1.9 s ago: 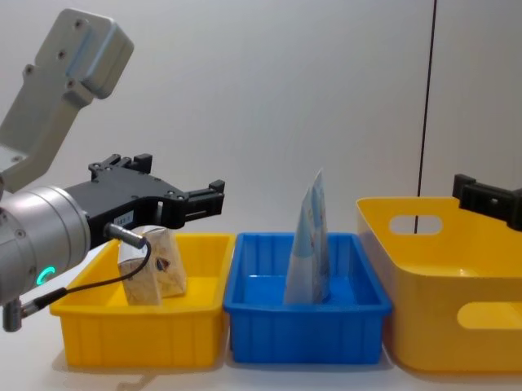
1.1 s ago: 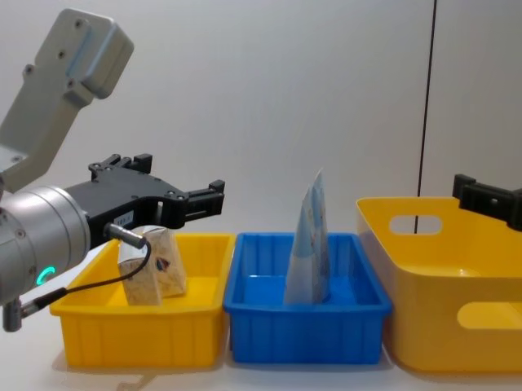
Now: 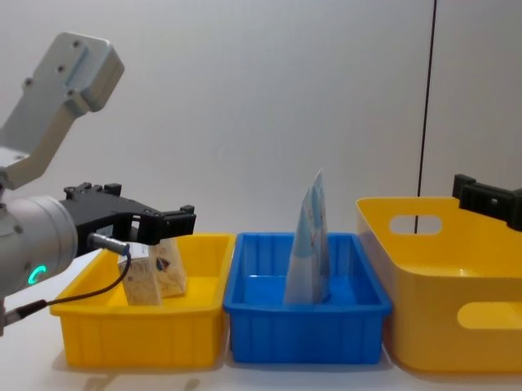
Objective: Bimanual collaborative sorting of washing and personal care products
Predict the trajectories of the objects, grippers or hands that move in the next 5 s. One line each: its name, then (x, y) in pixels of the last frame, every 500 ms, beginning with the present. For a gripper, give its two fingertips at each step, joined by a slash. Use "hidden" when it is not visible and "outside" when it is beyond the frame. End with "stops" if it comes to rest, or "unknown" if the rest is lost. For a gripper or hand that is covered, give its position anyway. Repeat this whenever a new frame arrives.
left gripper: (113, 191)/(188, 213) (122, 201)/(194, 220) (128, 220)/(197, 237) (132, 232)/(202, 249) (121, 236)/(192, 250) (110, 240)/(181, 252) (110, 252)/(179, 256) (106, 254)/(175, 255) (110, 258)/(179, 257) (110, 257)/(179, 254) (117, 260)/(174, 259)

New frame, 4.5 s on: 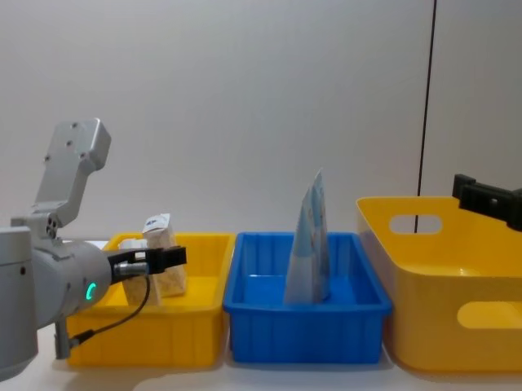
white patterned soap box: (139, 273) (142, 273) (144, 273) (142, 272) (136, 253) (138, 203) (152, 153) (174, 124) (195, 113) (221, 119) (248, 127)
left gripper: (110, 257)/(179, 254) (117, 260)/(174, 259) (124, 264)/(169, 264) (125, 263)/(164, 264) (121, 237)/(158, 242) (124, 183)/(157, 191) (137, 132)/(169, 141) (158, 98)/(188, 109) (175, 83)/(203, 98) (200, 86)/(227, 106) (226, 92)/(252, 116)

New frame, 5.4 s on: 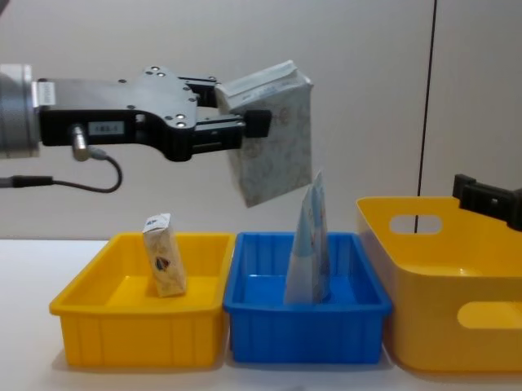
white patterned soap box: (268, 133) (226, 164) (204, 183) (197, 194) (191, 202) stops
left gripper: (245, 96)/(271, 123) (205, 125)/(226, 154) (185, 141)/(203, 173) (180, 148)/(194, 182) (177, 153)/(188, 190) stops
right gripper: (458, 185)/(520, 172) (458, 185)/(520, 172) (458, 185)/(520, 172) (458, 185)/(520, 172) (458, 185)/(520, 172) (458, 184)/(520, 171) (447, 166)/(515, 153) (424, 156)/(486, 138) (397, 158)/(446, 133) (369, 161)/(405, 129) (337, 184)/(362, 144)

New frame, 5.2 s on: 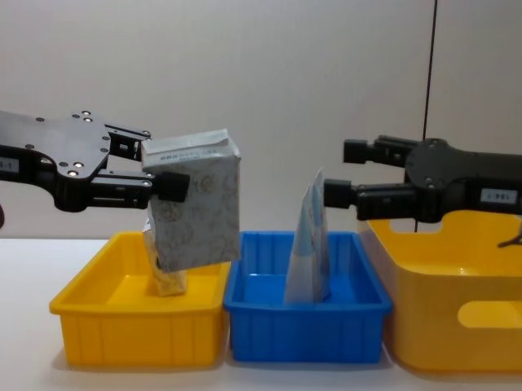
white patterned soap box: (193, 200) (193, 200) (193, 200) (193, 200) (193, 200) (193, 200) (194, 199) (197, 196) (210, 190) (263, 169) (328, 154)
left gripper: (179, 151)/(189, 188) (179, 151)/(189, 188) (179, 151)/(189, 188) (179, 151)/(189, 188) (179, 151)/(189, 188) (179, 151)/(189, 188) (179, 150)/(189, 192) (180, 147)/(188, 200) (181, 144)/(188, 206) stops
right gripper: (325, 193)/(344, 151) (292, 213)/(304, 165) (262, 223)/(272, 172) (231, 237)/(240, 183) (202, 247)/(214, 188) (184, 242)/(195, 195) (177, 235)/(186, 199) (179, 231)/(188, 196) (192, 224)/(201, 190) (242, 202)/(252, 172) (305, 186)/(318, 158)

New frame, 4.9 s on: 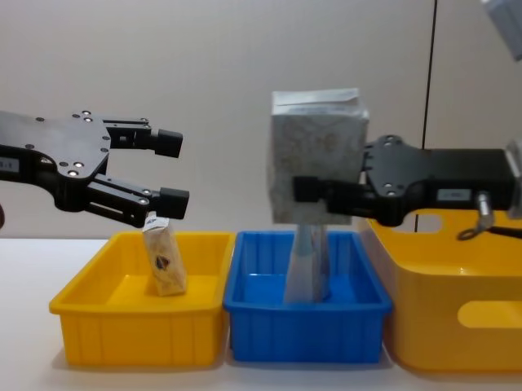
white patterned soap box: (316, 156) (376, 143) (402, 141) (429, 139) (455, 137) (448, 137) (442, 136) (445, 155) (456, 187) (449, 244) (439, 292)
right gripper: (294, 189)/(306, 160) (350, 172)/(367, 147) (378, 167)/(399, 146) (406, 162)/(430, 145) (434, 156)/(462, 144) (430, 155)/(458, 144) (425, 154)/(454, 144) (426, 154)/(456, 143) (432, 155)/(462, 141) (433, 155)/(476, 135) (433, 145)/(488, 122)

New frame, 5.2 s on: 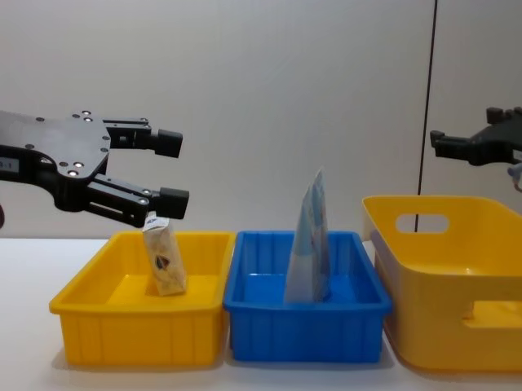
right gripper: (434, 138)/(491, 116) (428, 134)/(492, 112) (416, 157)/(485, 135) (386, 178)/(456, 155) (346, 203)/(414, 177) (323, 226)/(389, 197) (311, 230)/(376, 200) (300, 229)/(366, 199) (289, 227)/(355, 198) (282, 226)/(347, 199) (277, 227)/(342, 203)

